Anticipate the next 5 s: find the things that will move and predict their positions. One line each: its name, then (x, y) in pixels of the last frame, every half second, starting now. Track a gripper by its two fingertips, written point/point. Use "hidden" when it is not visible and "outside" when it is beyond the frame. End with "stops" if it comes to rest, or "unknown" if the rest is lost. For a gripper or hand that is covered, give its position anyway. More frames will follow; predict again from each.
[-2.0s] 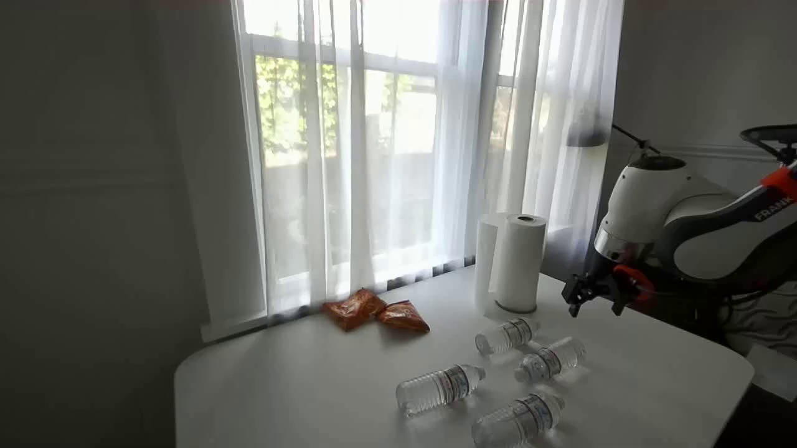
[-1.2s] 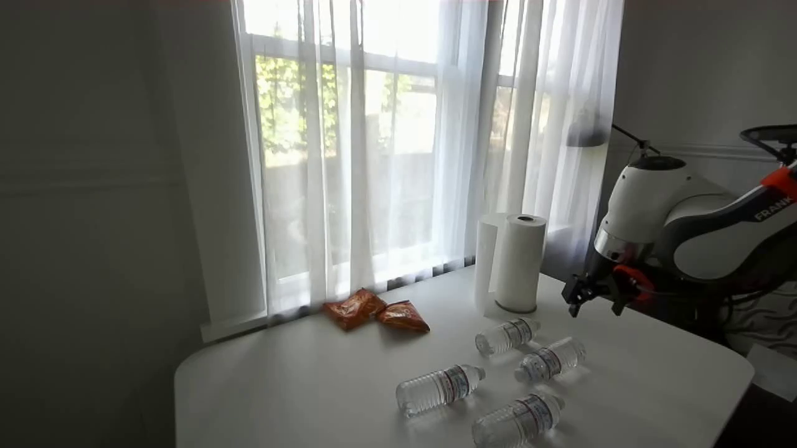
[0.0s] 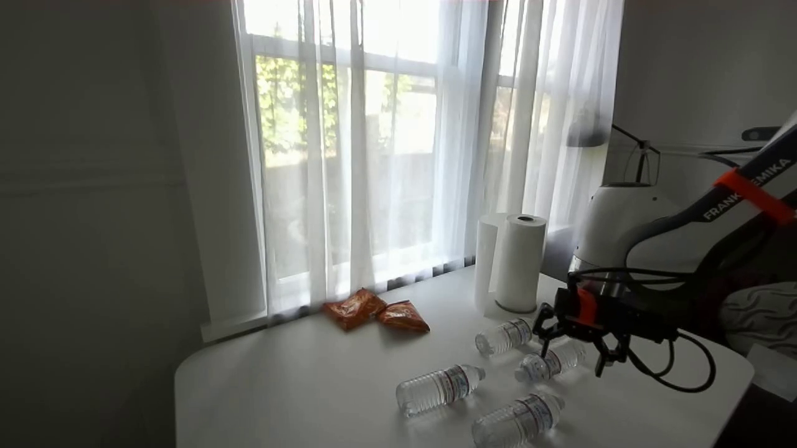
clear plastic water bottle: (517, 421) (517, 421) (517, 421) (517, 421) (517, 421) (515, 420) (516, 417) (531, 414) (561, 408) (582, 393) (588, 378)
gripper: (595, 372)/(545, 355) (594, 376)/(545, 359) (590, 391)/(540, 368) (580, 409)/(533, 382) (566, 420)/(522, 390) (549, 422)/(519, 401) (545, 417)/(524, 401) (562, 407)/(539, 392) (599, 393)/(572, 382) (611, 365)/(583, 357) (613, 341)/(587, 335)

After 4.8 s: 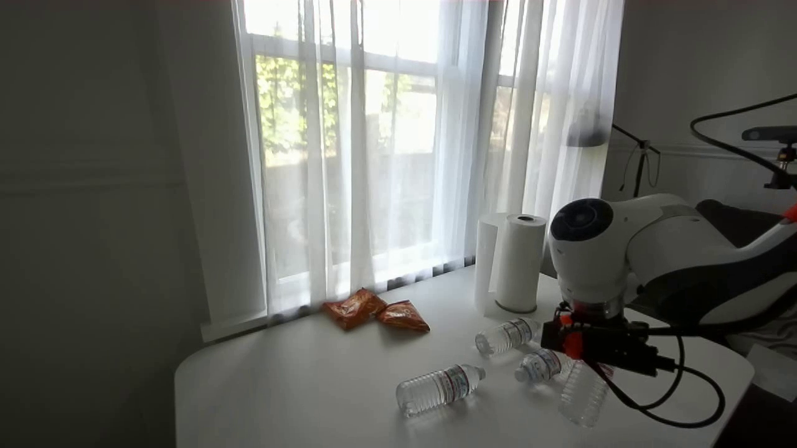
clear plastic water bottle: (588, 381) (588, 373) (588, 365) (590, 362) hidden hidden hidden hidden hidden (592, 360) (592, 360)
gripper: (614, 350)/(587, 343) (609, 333)/(583, 327) (611, 336)/(585, 331) (629, 333)/(603, 329) (618, 332)/(593, 327) (609, 332)/(584, 327) (608, 337)/(580, 331) (612, 339)/(564, 327) (603, 336)/(554, 323) (559, 341)/(514, 323) (547, 342)/(502, 324)

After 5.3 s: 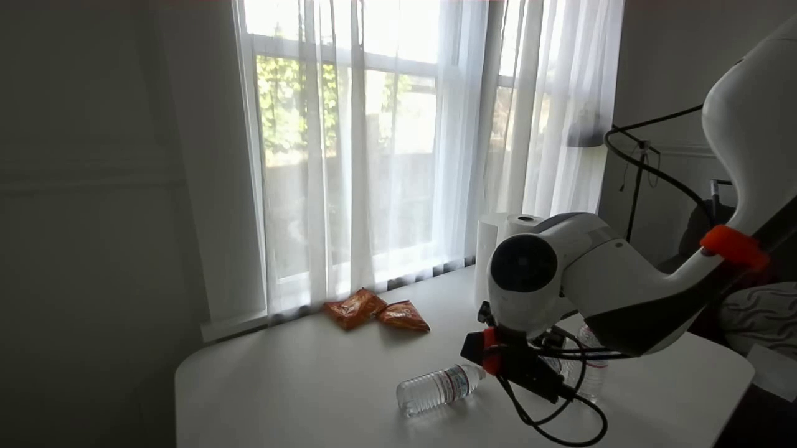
clear plastic water bottle: (438, 388) (438, 388) (438, 388) (438, 388) (438, 388) (443, 384) (450, 379) (458, 373) (466, 361) (470, 355) hidden
gripper: (539, 347)/(496, 327) (512, 363)/(474, 338) (488, 379)/(455, 351) (479, 388)/(450, 358) (473, 399)/(446, 369) (463, 391)/(447, 372) (468, 379)/(453, 364) (484, 362)/(466, 350) (489, 344)/(470, 334) (494, 326)/(474, 319) (490, 324)/(470, 320)

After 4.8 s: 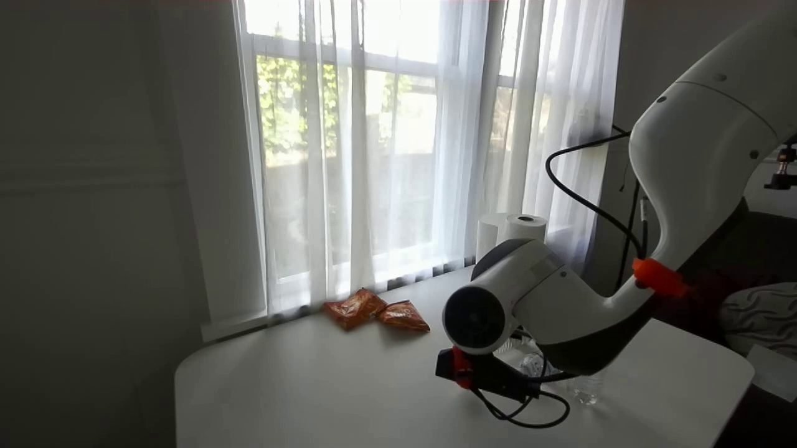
gripper: (494, 327)/(473, 321) (485, 320)/(464, 317) (479, 323)/(458, 322) (476, 323)/(455, 323) (481, 325)/(455, 323) (488, 313)/(448, 306) (494, 303)/(455, 290) (490, 286)/(453, 268) (496, 277)/(463, 255) (498, 277)/(465, 255) (511, 276)/(480, 254)

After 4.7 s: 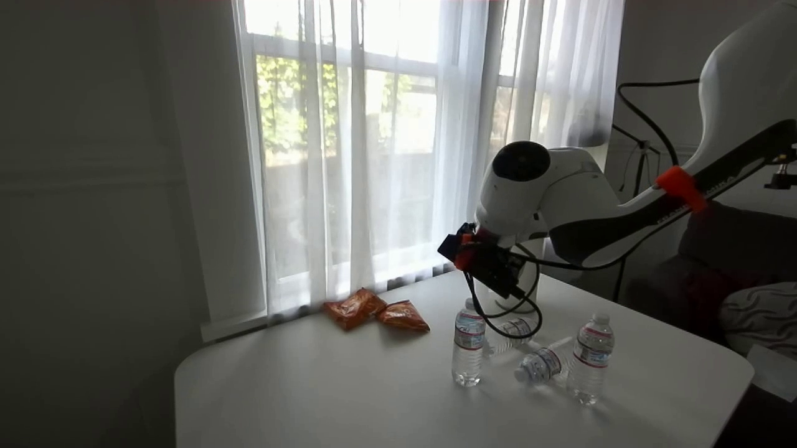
gripper: (499, 277)/(466, 255) (518, 277)/(487, 256) (534, 287)/(505, 267) (541, 293)/(512, 273) (548, 296)/(516, 278) (547, 309)/(515, 292) (546, 314)/(515, 297) (542, 320)/(511, 304) (536, 329)/(507, 313) (530, 335)/(509, 324) (522, 330)/(507, 322)

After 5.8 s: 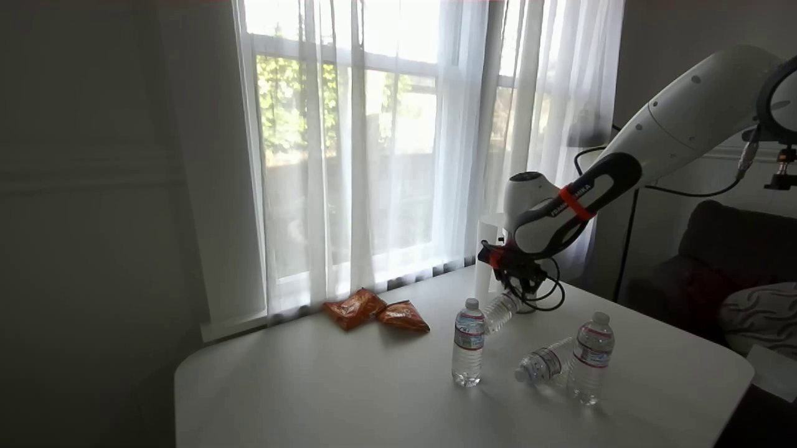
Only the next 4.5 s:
clear plastic water bottle: (499, 310) (504, 303) (509, 297) (513, 296) (516, 296) hidden hidden hidden hidden hidden
gripper: (523, 301)/(508, 294) (531, 285)/(515, 281) (527, 273)/(511, 270) (526, 273)/(510, 270) (535, 272)/(519, 270) (536, 273)/(520, 271) (535, 279)/(519, 276) (533, 281)/(517, 278) (538, 277)/(522, 275) (546, 278)/(528, 276)

